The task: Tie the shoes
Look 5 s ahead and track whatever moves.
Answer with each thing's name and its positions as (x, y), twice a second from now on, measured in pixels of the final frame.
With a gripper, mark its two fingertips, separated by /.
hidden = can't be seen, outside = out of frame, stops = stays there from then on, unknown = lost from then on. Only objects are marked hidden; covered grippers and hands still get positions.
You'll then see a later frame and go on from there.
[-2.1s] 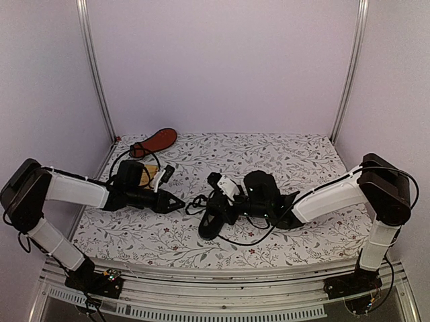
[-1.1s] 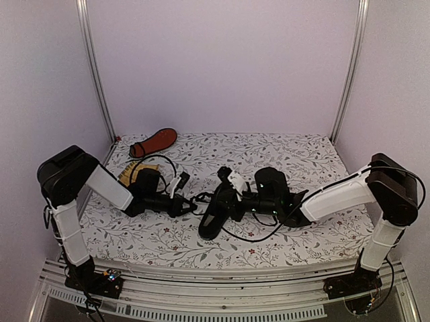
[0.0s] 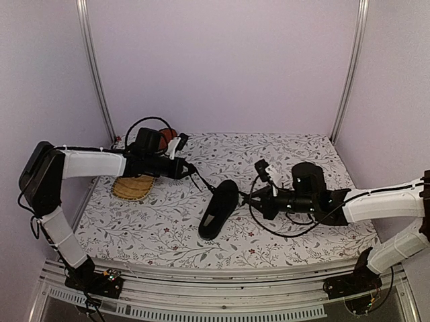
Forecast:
robot's left gripper: (193, 171)/(194, 171) (205, 175)/(205, 175) (211, 176)/(211, 176) (214, 174)/(214, 174) (218, 174)/(218, 174) (200, 178)/(212, 188) (198, 200)/(207, 208) (210, 201)/(212, 202) (200, 196)/(200, 196) (194, 199)/(197, 201) (199, 205)/(206, 210)
robot's right gripper: (243, 200)/(244, 200) (177, 227)/(185, 213) (223, 167)/(234, 163) (205, 182)/(213, 179) (206, 185)/(209, 184) (210, 187)/(211, 187) (212, 177)/(212, 177) (214, 179)/(214, 179) (232, 184)/(233, 184) (241, 192)/(241, 192) (240, 191)/(240, 191)

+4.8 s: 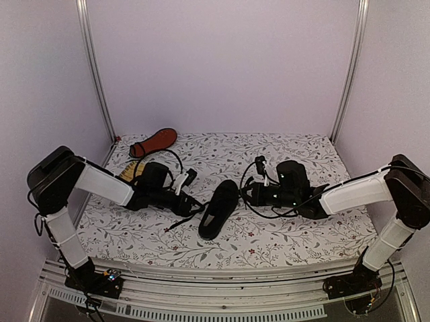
robot's left gripper: (195, 203)/(204, 208) (205, 209)/(206, 210) (212, 229)/(212, 229) (186, 191)/(186, 191) (194, 177)/(194, 177) (200, 171)/(200, 171) (209, 171)/(209, 171) (214, 170)/(214, 171) (208, 200)/(216, 206) (216, 204)/(221, 209) (218, 209)/(218, 209)
robot's right gripper: (240, 191)/(240, 191) (240, 191)/(240, 191) (247, 185)/(247, 185) (251, 193)/(251, 193) (212, 206)/(212, 206) (176, 225)/(187, 210) (217, 185)/(230, 177) (212, 175)/(214, 174) (219, 183)/(219, 183) (225, 178)/(226, 178) (237, 177)/(237, 177)

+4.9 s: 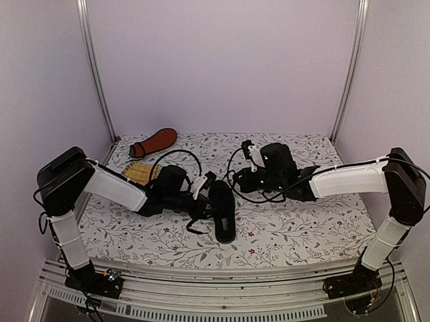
robot's left gripper: (219, 209)/(219, 209) (209, 217)/(209, 218) (209, 215)/(209, 215) (207, 215)/(213, 219) (207, 219)/(209, 220) (215, 197)/(215, 197) stops
robot's right gripper: (234, 177)/(234, 177) (257, 186)/(258, 186) (268, 211)/(268, 211) (264, 211)/(264, 211) (263, 206)/(263, 206) (259, 192)/(260, 192) (236, 162)/(237, 163) (255, 200)/(267, 200) (257, 210)/(267, 209) (264, 206)/(265, 206) (235, 148)/(235, 148)

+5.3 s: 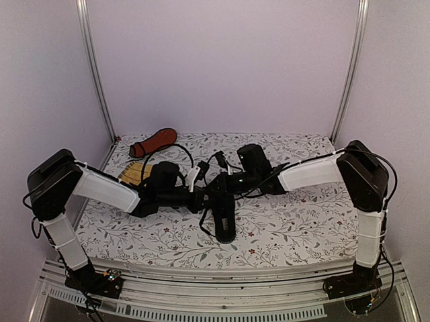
robot's left gripper: (217, 198)/(217, 198) (218, 198)/(218, 198) (220, 196)/(220, 197) (219, 196)/(219, 196) (202, 190)/(212, 194) (190, 195)/(198, 196) (188, 200)/(195, 202) (192, 202)/(192, 202) (193, 180)/(193, 180) (209, 167)/(209, 167) (223, 204)/(223, 204)
robot's right gripper: (207, 188)/(208, 188) (223, 180)/(232, 180) (220, 198)/(225, 195) (220, 196)/(221, 196) (223, 200)/(224, 200) (223, 200)/(223, 199) (223, 199)/(223, 198) (223, 198)/(223, 198) (223, 197)/(223, 196) (225, 196)/(225, 196) (228, 190)/(228, 190)

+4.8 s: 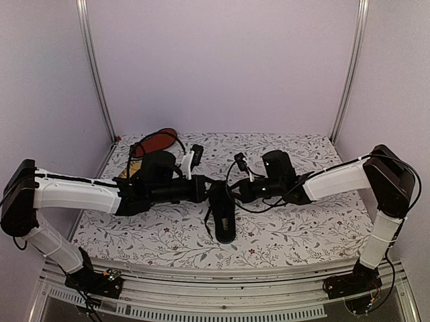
robot's left gripper: (220, 185)/(220, 185) (234, 215)/(234, 215) (240, 213)/(249, 217) (216, 206)/(225, 211) (211, 188)/(223, 188) (214, 190)/(223, 189) (220, 190)/(225, 189) (224, 190)/(224, 189) (222, 193)/(222, 193) (219, 198)/(219, 198) (214, 206)/(215, 206)
robot's right gripper: (227, 191)/(227, 191) (228, 191)/(228, 191) (228, 190)/(228, 190) (227, 191)/(228, 191) (223, 194)/(224, 194) (223, 196)/(223, 196) (223, 196)/(223, 196) (222, 198)/(228, 195) (225, 215)/(234, 210) (229, 217)/(229, 217) (237, 213)/(237, 213)

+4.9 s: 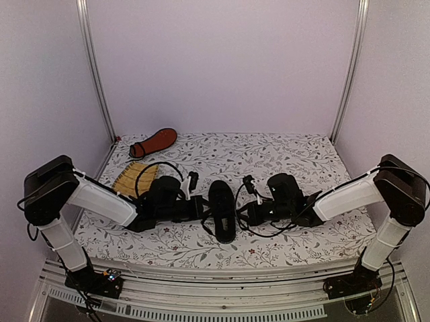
robot's left gripper: (215, 206)/(215, 206) (210, 215)/(210, 215) (199, 203)/(207, 203) (216, 201)/(224, 202) (219, 205)/(224, 205) (222, 203)/(222, 203) (220, 199)/(220, 199) (220, 198)/(220, 198) (221, 197)/(221, 197) (217, 201)/(219, 201) (212, 203)/(217, 203)
robot's right gripper: (236, 214)/(236, 214) (241, 211)/(241, 211) (239, 212)/(240, 212) (239, 212)/(239, 212) (239, 212)/(239, 212) (238, 211)/(238, 211) (229, 203)/(230, 203) (224, 205)/(224, 205) (222, 208)/(223, 208) stops

